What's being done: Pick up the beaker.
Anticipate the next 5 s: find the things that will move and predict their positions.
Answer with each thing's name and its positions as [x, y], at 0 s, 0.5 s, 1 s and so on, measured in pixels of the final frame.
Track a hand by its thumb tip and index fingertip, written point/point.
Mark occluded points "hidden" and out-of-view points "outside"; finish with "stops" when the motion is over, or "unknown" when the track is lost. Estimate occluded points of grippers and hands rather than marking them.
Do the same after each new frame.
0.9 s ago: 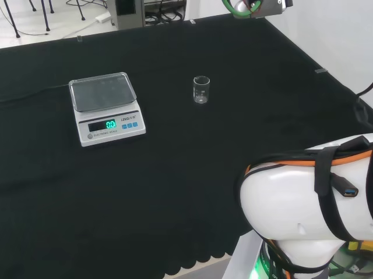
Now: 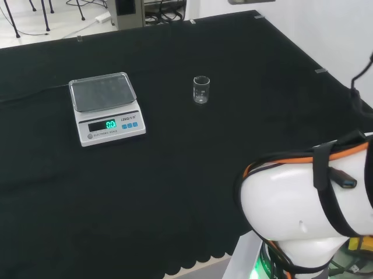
white robot hand: outside [174, 4]/[195, 1] [173, 28]/[185, 12] [177, 36]/[189, 16] [178, 47]/[194, 23] [182, 62]/[199, 36] [185, 74]/[202, 48] [184, 80]/[202, 56] [184, 87]/[202, 65] [190, 92]/[202, 73] [197, 97]/[203, 81]

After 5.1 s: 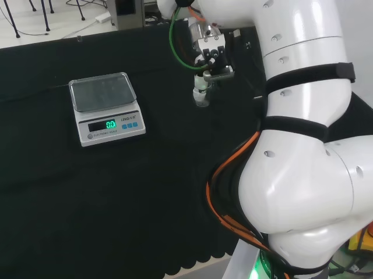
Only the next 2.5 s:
small clear glass beaker: [202, 93] [201, 91] [200, 87] [200, 76] [201, 52] [201, 33]
white robot hand: [199, 98]/[203, 83] [200, 94]/[201, 83] [199, 89]/[200, 79] [199, 75]/[199, 66] [200, 50]/[199, 42] [200, 31]/[199, 23]

